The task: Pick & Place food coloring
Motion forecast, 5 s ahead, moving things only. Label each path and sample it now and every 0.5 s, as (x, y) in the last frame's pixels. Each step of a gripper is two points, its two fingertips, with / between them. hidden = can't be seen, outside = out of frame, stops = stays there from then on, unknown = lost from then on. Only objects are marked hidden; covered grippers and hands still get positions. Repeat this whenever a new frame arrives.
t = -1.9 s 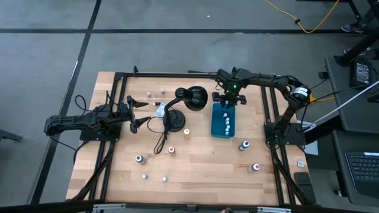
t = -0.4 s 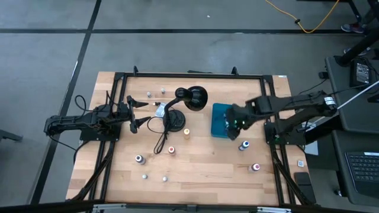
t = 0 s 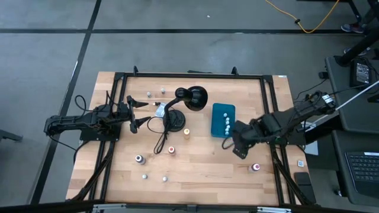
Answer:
robot's right gripper: (237, 147)/(243, 137) (242, 146)/(250, 138) (241, 149)/(248, 142) (241, 150)/(247, 143) (243, 149)/(247, 146) (249, 134)/(254, 130) (238, 112)/(242, 108) (222, 107)/(226, 103) (221, 110)/(224, 106) stops

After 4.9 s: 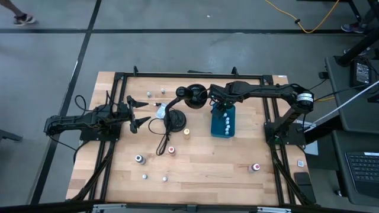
robot's right gripper: (221, 109)/(225, 105) (223, 110)/(226, 106) (224, 109)/(227, 104) (227, 112)/(229, 107) (226, 113)/(230, 106) (230, 114)/(236, 108) (239, 137)/(245, 130) (248, 159)/(254, 151) (253, 170)/(260, 162) stops

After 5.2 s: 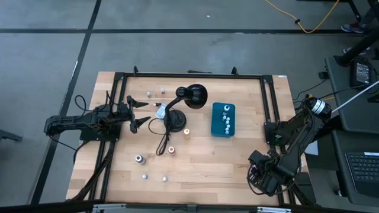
pink food coloring bottle: (254, 168) hidden hidden hidden hidden hidden hidden hidden hidden (218, 109) (218, 109)
robot's right gripper: (253, 169)/(258, 164) (254, 166)/(257, 161) (248, 149)/(251, 144) (237, 127)/(239, 122) (231, 104)/(234, 99) (223, 99)/(224, 95) (219, 103)/(220, 99) (219, 109)/(220, 105) (218, 109)/(220, 103) (221, 104)/(224, 97) (222, 113)/(227, 102)

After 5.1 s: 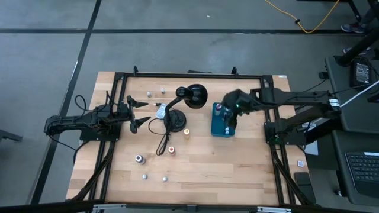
yellow food coloring bottle: (187, 134) (187, 134) (187, 134) (187, 134) (187, 134) (187, 134) (187, 134) (191, 133) (201, 129) (212, 124) (219, 119)
robot's right gripper: (222, 117)/(226, 105) (212, 140)/(214, 127) (195, 142)/(201, 131) (188, 135)/(195, 126) (186, 134)/(194, 124) (183, 135)/(190, 125) (184, 133)/(188, 128) (185, 136)/(188, 131) (199, 129)/(202, 125) (212, 123)/(215, 118) (218, 117)/(222, 114)

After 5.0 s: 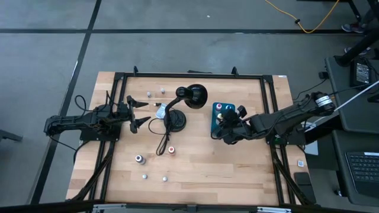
robot's left gripper: (149, 104)/(151, 117) (149, 104)/(151, 117) (149, 104)/(151, 117) (149, 104)/(151, 117) (149, 104)/(151, 117) (149, 104)/(151, 117) (149, 104)/(151, 116) (149, 104)/(150, 115) (140, 94)/(148, 103) (135, 85)/(146, 93) (130, 80)/(141, 86)
robot's right gripper: (218, 117)/(222, 114) (216, 116)/(220, 113) (217, 115)/(221, 112) (215, 115)/(220, 111) (212, 115)/(219, 109) (202, 112)/(208, 105) (195, 123)/(197, 113) (195, 126)/(197, 116) (197, 130)/(197, 119) stops

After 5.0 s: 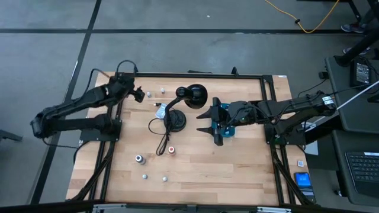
robot's left gripper: (130, 80)/(141, 86) (133, 86)/(144, 92) (138, 92)/(148, 98) (140, 94)/(150, 100) (143, 96)/(152, 102) (146, 94)/(155, 100) (147, 94)/(156, 100) (149, 95)/(156, 99) (150, 96)/(155, 99) (154, 97)/(156, 98) (163, 94)/(164, 95)

